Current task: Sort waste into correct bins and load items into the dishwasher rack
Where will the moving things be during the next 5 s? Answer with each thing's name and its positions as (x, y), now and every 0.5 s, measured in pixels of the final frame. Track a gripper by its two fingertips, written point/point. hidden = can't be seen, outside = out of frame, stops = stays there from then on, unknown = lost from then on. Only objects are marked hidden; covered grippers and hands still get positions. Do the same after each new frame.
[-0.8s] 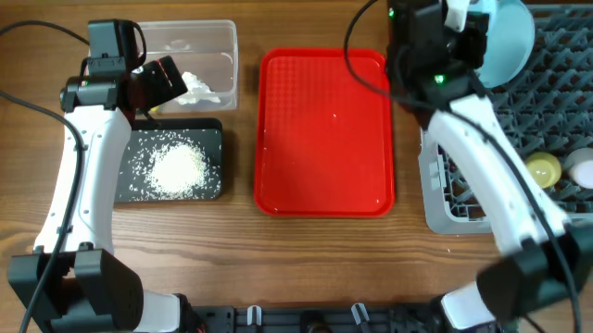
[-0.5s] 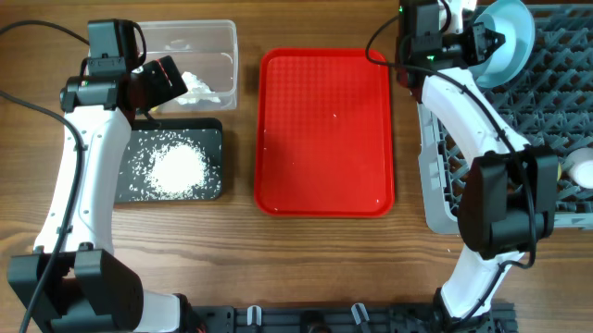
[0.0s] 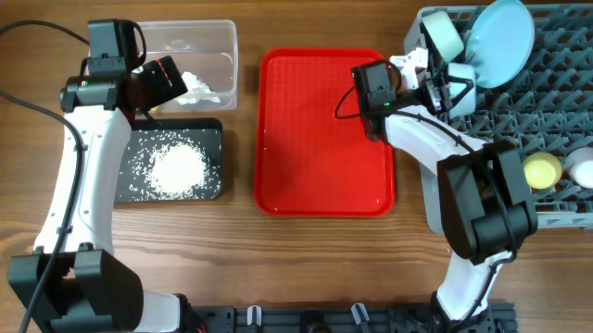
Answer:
robot's left gripper: (129, 99)/(174, 80) (129, 99)/(175, 80) (129, 99)/(175, 80) (129, 99)/(175, 80) (129, 99)/(174, 80) (129, 99)/(174, 80) (129, 99)/(174, 80) (129, 99)/(174, 80) (114, 119)/(163, 103) (135, 173)/(181, 166) (143, 182)/(187, 173)
robot's right gripper: (453, 92)/(471, 84) (414, 30)/(453, 40) (239, 103)/(288, 107) (339, 87)/(403, 64) (359, 152)/(412, 127) (420, 164)/(475, 154) (412, 174)/(462, 165) stops

